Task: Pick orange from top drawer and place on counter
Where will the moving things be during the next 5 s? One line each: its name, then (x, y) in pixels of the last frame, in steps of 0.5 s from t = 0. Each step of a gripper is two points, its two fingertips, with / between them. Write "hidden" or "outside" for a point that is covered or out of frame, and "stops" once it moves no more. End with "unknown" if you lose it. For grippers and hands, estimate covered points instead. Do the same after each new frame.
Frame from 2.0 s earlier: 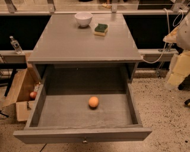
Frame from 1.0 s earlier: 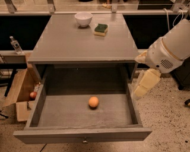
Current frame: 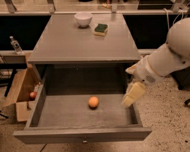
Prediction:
orange: (94, 102) (94, 102) (94, 102) (94, 102) (94, 102) (94, 102) (94, 102) (93, 102) (93, 102) (98, 99) (108, 91)
robot gripper: (124, 106)/(126, 70) (114, 109)/(118, 77) (107, 110)/(112, 78) (104, 112)/(110, 82) (100, 113)/(107, 85) (97, 114)/(104, 86) (94, 115)/(101, 87) (91, 112)/(96, 91) (88, 109)/(92, 95) (93, 105)/(95, 92) (103, 97)/(104, 85)

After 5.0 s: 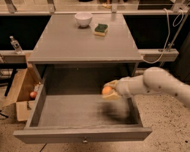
orange: (108, 91) (112, 81) (117, 71) (119, 61) (119, 50) (118, 43) (116, 38) (114, 38) stops
robot gripper: (103, 97)/(104, 85) (107, 87)/(108, 75) (111, 77)/(113, 65) (113, 66)/(115, 55) (113, 56)/(115, 44) (112, 48)/(115, 38) (110, 42)/(113, 34) (108, 41)/(113, 35) (107, 40)/(112, 35) (104, 40)/(113, 33) (105, 41)/(118, 30)

